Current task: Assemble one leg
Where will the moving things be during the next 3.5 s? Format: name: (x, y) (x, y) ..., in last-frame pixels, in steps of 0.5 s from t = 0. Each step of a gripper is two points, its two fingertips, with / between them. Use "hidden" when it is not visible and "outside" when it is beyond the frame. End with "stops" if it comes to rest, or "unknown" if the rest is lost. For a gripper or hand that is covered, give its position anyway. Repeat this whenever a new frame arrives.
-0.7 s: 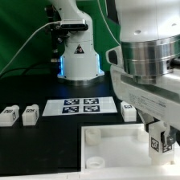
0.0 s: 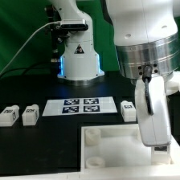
white table leg with tags: (161, 143) (160, 143) (160, 143) (160, 143) (161, 143) (157, 144) (154, 144) (154, 144)
white square tabletop: (128, 148) (128, 148) (128, 148) (128, 148) (127, 146) (125, 144) (124, 147) (124, 147)
robot gripper: (161, 143)/(159, 130) (166, 142)/(154, 132) (172, 140)/(149, 133) (174, 140)/(147, 134) (165, 145)/(155, 132) (158, 148)/(156, 132) (156, 147)/(154, 125) (156, 140)/(154, 118)

